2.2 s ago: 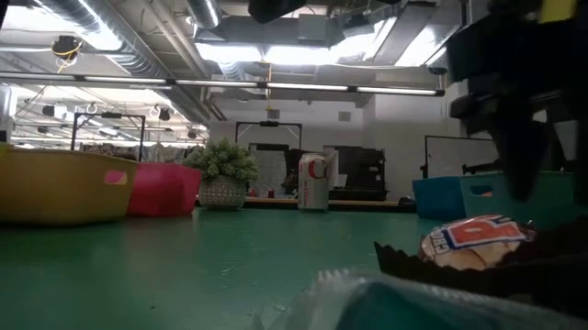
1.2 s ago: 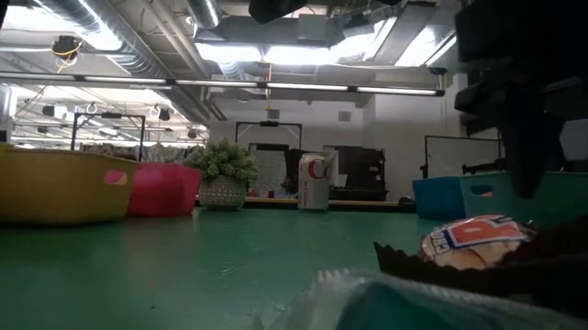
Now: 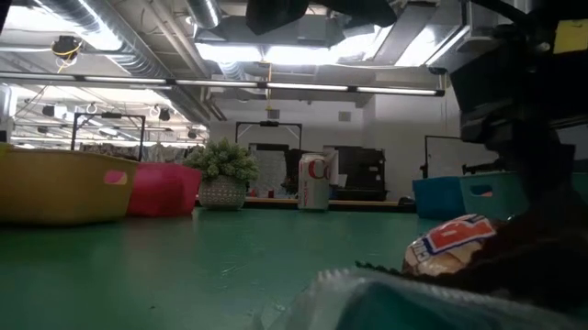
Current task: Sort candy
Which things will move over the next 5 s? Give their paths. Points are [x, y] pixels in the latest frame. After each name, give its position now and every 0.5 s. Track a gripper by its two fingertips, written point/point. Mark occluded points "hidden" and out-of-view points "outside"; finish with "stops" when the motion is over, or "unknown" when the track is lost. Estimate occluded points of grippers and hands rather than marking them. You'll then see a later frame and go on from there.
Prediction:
robot's right gripper: outside/[568, 244] outside/[583, 247] outside/[586, 269] outside outside outside outside outside outside outside outside

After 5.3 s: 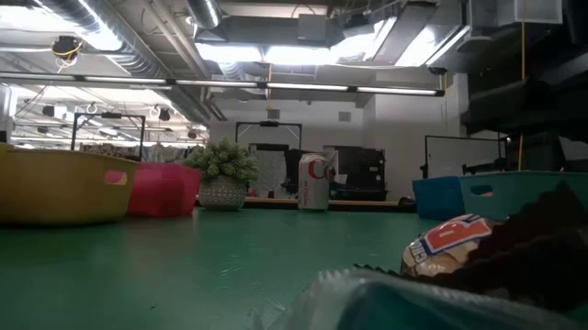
brown PayDay candy bar: [485, 253] [485, 253] [485, 253] [485, 253] [485, 253] [485, 253] [485, 253] [485, 253] [485, 253] [485, 253] [457, 227]
robot's left gripper: outside outside [288, 4]/outside [289, 6]/outside [290, 6]/outside [290, 6]/outside [293, 10]/outside [293, 11]/outside [293, 11]/outside stops
robot's right gripper: outside outside outside outside outside outside outside outside/[559, 19] outside/[449, 144] outside/[445, 209] [544, 315]/[448, 274]

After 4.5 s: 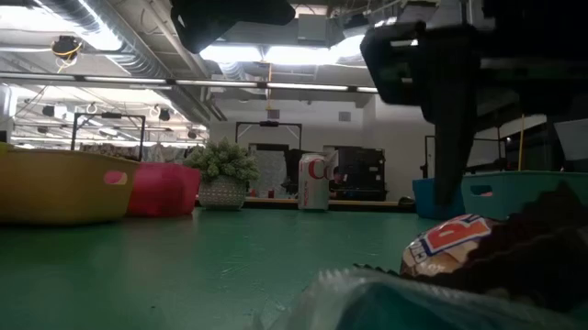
brown PayDay candy bar: [485, 253] [457, 227] [421, 195] [343, 216] [300, 219] [295, 221] [291, 224] [285, 223] stops
blue candy in clear wrapper: [404, 310] [396, 312] [386, 315] stops
robot's left gripper: [293, 11]/outside [293, 15]/outside [293, 16]/outside outside [229, 73]/[195, 47] [241, 110]/[216, 98] [239, 185]/[214, 195] [257, 194]/[240, 203] [249, 264]/[227, 284] [248, 264]/[233, 278] [245, 192]/[235, 192]
robot's right gripper: outside/[445, 209] [544, 315]/[448, 274] [490, 296]/[482, 292] [469, 267]/[468, 267] [412, 247]/[412, 247] [405, 242]/[405, 242] [394, 234]/[394, 234] [375, 230]/[375, 230] [376, 230]/[376, 230] [388, 232]/[381, 231] [438, 175]/[404, 180]

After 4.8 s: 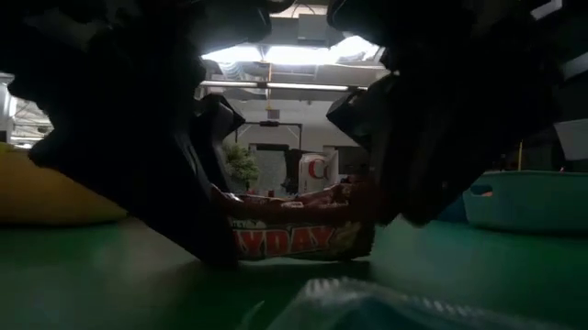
robot's left gripper: [243, 257]/[233, 266] [123, 64]/[97, 42] outside outside outside outside outside outside outside outside outside
robot's right gripper: [409, 225]/[379, 224] [522, 134]/[469, 145] outside/[518, 146] outside/[538, 144] outside/[533, 147] outside outside outside outside outside outside

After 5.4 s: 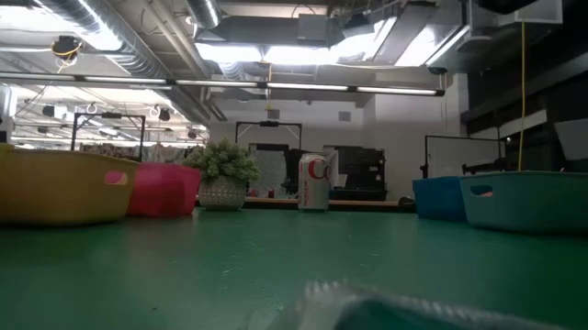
robot's left gripper: outside outside [147, 14]/outside [139, 44]/[124, 32] [134, 42]/[120, 32] [154, 78]/[149, 74] [156, 78]/[151, 74] [157, 80]/[153, 78] stops
robot's right gripper: outside outside outside outside outside outside outside outside outside/[434, 12] outside/[429, 104] outside/[441, 302]

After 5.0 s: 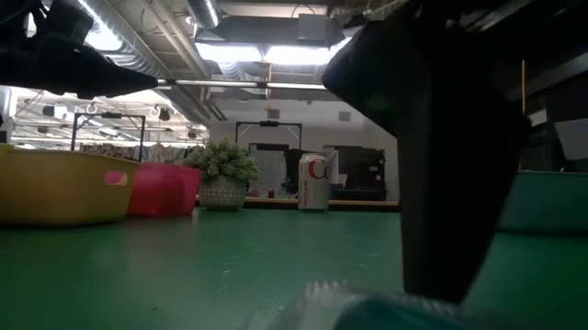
blue candy in clear wrapper: [389, 315] [372, 313] [367, 305] [363, 297] [358, 290] [450, 268] hidden hidden hidden hidden hidden
robot's right gripper: outside/[441, 302] outside outside outside outside outside outside outside outside outside outside

